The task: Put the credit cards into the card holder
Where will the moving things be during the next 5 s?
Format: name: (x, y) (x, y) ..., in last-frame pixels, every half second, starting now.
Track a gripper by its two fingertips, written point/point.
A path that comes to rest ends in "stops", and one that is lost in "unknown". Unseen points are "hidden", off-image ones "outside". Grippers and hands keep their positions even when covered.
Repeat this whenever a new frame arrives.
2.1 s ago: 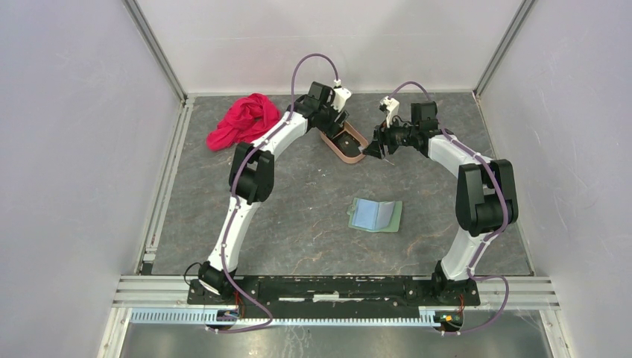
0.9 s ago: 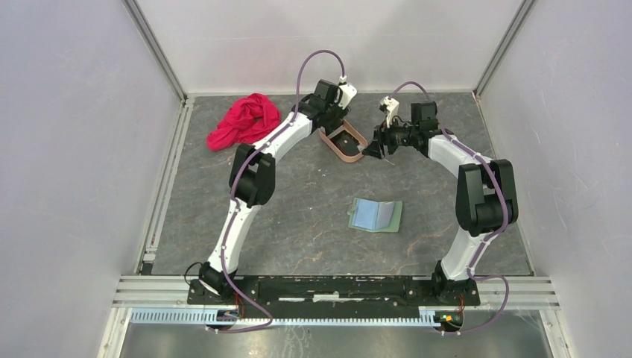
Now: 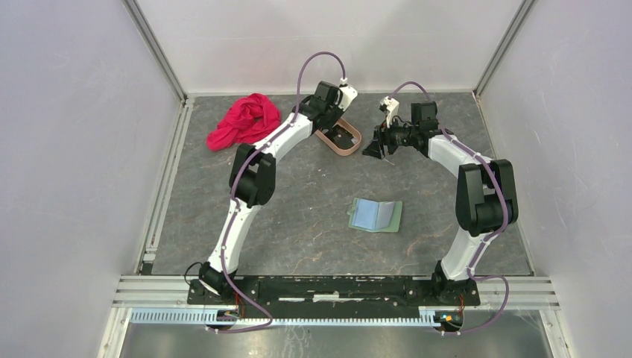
black credit card: hidden (331, 121) (335, 133) (341, 151) (350, 160) (362, 165) (366, 170) (370, 183) (376, 202) (384, 215) (389, 214)
robot's left gripper: (330, 120)/(330, 120) (334, 114)/(334, 114) (337, 129)/(337, 129) (332, 147)/(332, 147) (349, 160)/(349, 160) (359, 163)/(359, 163) (358, 163)/(360, 163) (322, 173)/(334, 174) (327, 213)/(343, 215) (334, 214)/(350, 215) (340, 204)/(356, 212)
robot's right gripper: (363, 152)/(371, 143) (363, 153)/(371, 144) (377, 147)/(384, 128) (374, 190)/(378, 171) (370, 178)/(371, 169) (367, 172)/(367, 168) (365, 171)/(365, 171) (373, 186)/(373, 186) (376, 210)/(376, 210) (385, 219)/(385, 219) (389, 218)/(389, 218)

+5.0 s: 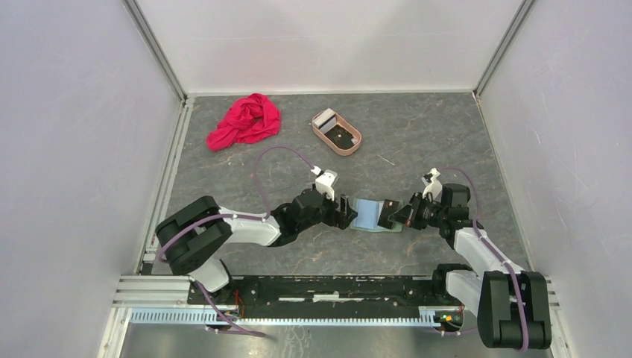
black credit card: (389, 214) (389, 212) (388, 210) (389, 209) (384, 203) (374, 193) (364, 184) (350, 158) (336, 132) (331, 123) (334, 129)
robot's left gripper: (339, 204)/(357, 212) (350, 206)/(362, 211) (349, 213)/(352, 214) (344, 214)/(349, 216) (340, 192)/(358, 199) (351, 185)/(358, 192) (365, 189)/(367, 192) (348, 162)/(348, 162) (336, 107)/(336, 107) (333, 124)/(333, 124) (332, 127)/(333, 128)
robot's right gripper: (389, 217)/(389, 217) (390, 212)/(390, 212) (390, 214)/(390, 214) (391, 219)/(391, 219) (386, 205)/(386, 205) (375, 197)/(375, 197) (373, 194)/(373, 194) (384, 187)/(387, 175) (393, 189)/(399, 176) (393, 192)/(398, 180) (392, 194)/(397, 182)

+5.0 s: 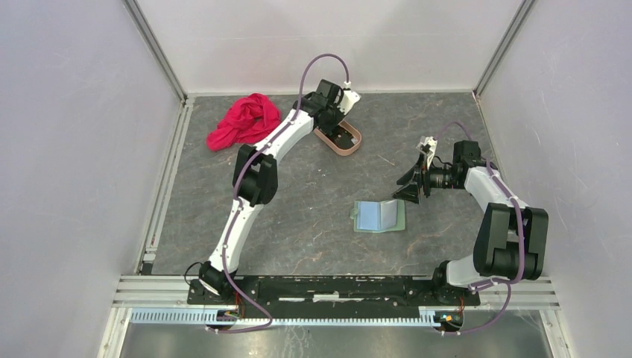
pink oval tray: (337, 133) (337, 133) (337, 133) (337, 133) (337, 133) (335, 135) (327, 152) (319, 167) (316, 174) stops
black credit card: (334, 130) (336, 132) (337, 133) (337, 133) (337, 133) (335, 135) (326, 151) (318, 166) (314, 173) stops
silver credit card with black stripe: hidden (327, 122) hidden (327, 122) (327, 122) (325, 125) (316, 143) (307, 159) (303, 166) (303, 166) hidden
robot's left gripper: (332, 127)/(333, 128) (328, 116)/(330, 119) (318, 112)/(330, 124) (312, 99)/(329, 114) (315, 111)/(331, 124) (318, 117)/(327, 123) (310, 132)/(319, 137) (289, 161)/(303, 166) (284, 147)/(303, 155) (288, 144)/(310, 153) (290, 156)/(308, 165)

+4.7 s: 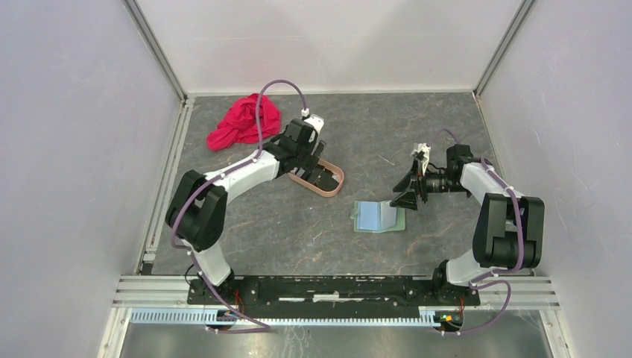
silver credit card with black stripe: (303, 166) hidden hidden (301, 166) (300, 165) (298, 164) hidden (293, 160) (317, 144) (332, 153) (331, 150)
robot's left gripper: (290, 152)/(310, 161) (289, 158)/(306, 167) (287, 157)/(303, 165) (289, 156)/(302, 163) (290, 156)/(300, 161) (293, 156)/(298, 158) (300, 158)/(300, 158) (299, 156)/(299, 156) (317, 140)/(317, 140) (331, 147)/(331, 147) (337, 154)/(337, 154)
robot's right gripper: (390, 203)/(393, 189) (390, 202)/(393, 189) (390, 202)/(393, 189) (390, 202)/(393, 189) (390, 202)/(393, 189) (390, 202)/(393, 189) (390, 202)/(393, 189) (382, 202)/(383, 186) (375, 178)/(378, 160) (360, 166)/(362, 153) (350, 171)/(350, 160)

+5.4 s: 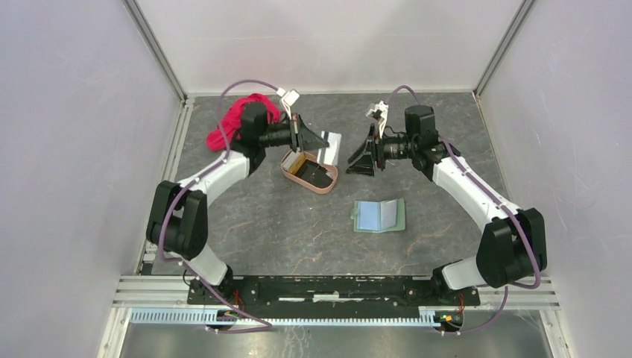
silver credit card with black stripe: (329, 147) (306, 165) (298, 167) hidden hidden hidden (302, 172) stops
robot's left gripper: (329, 145)/(329, 145) (302, 165)/(302, 165) (300, 164)/(300, 164) (297, 161)/(300, 163) (292, 153)/(298, 157) (282, 149)/(299, 160) (277, 151)/(294, 161) (278, 151)/(292, 159) (282, 151)/(289, 155) (288, 153)/(288, 153) (290, 154)/(290, 154)
robot's right gripper: (346, 169)/(349, 160) (365, 181)/(370, 171) (366, 186)/(370, 176) stops

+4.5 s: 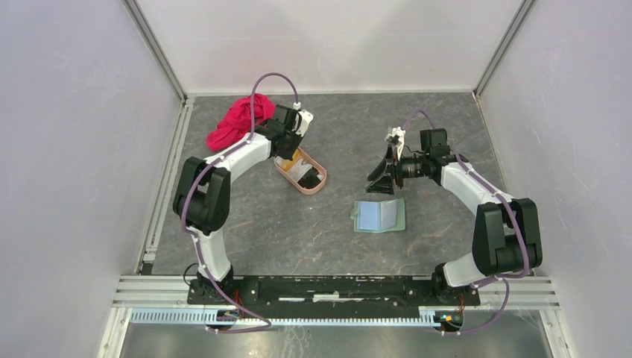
robot's left gripper: (288, 153)/(288, 153) (289, 154)/(289, 154) (287, 151)/(287, 151) (288, 154)/(288, 154) (280, 149)/(290, 153) (272, 145)/(293, 157) (272, 152)/(290, 162) (273, 147)/(288, 155) (274, 145)/(293, 156) (277, 150)/(291, 158) (277, 151)/(288, 157)
robot's right gripper: (366, 189)/(368, 178) (366, 189)/(368, 178) (358, 185)/(360, 174) (320, 156)/(321, 139) (320, 156)/(321, 139) (322, 165)/(324, 150) stops

